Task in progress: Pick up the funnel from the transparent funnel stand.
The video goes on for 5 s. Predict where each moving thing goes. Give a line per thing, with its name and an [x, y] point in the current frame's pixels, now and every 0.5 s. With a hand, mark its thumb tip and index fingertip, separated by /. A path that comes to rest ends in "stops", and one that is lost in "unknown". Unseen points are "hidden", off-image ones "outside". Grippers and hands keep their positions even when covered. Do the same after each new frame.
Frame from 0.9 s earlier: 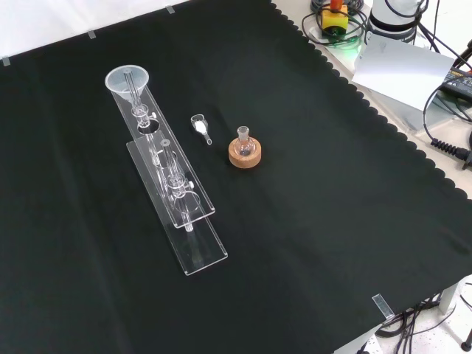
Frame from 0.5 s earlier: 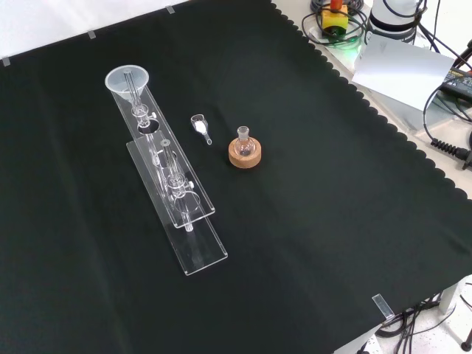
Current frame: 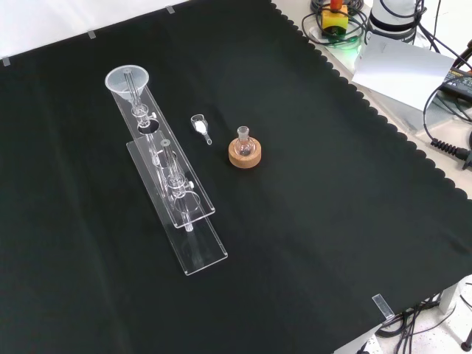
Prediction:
white five-fingered robot hand: outside outside outside [165, 10]/[111, 2] [156, 32]/[101, 25] [148, 56]/[90, 51] [152, 70]/[88, 67] [156, 78]/[88, 77] [158, 81]/[88, 83] [161, 81]/[90, 87] [163, 80]/[91, 91]

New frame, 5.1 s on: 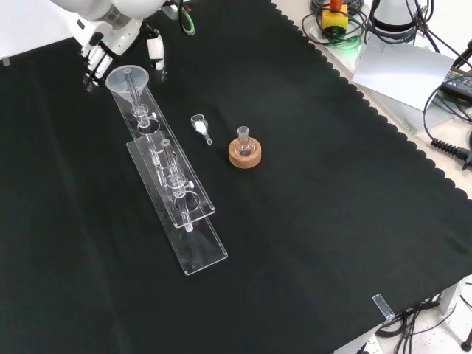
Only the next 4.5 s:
translucent plastic funnel: [128, 86] [128, 86] [129, 86] [130, 86] [129, 86] [127, 86] [127, 85] [129, 84] [132, 75] [130, 63]
white five-fingered robot hand: [162, 80]/[90, 91] [163, 85]/[89, 96] [163, 87]/[92, 98] [162, 84]/[92, 96] [160, 84]/[94, 95] [156, 80]/[91, 92] [158, 81]/[92, 93] [162, 81]/[95, 94] [165, 73]/[100, 80] [163, 63]/[97, 67]

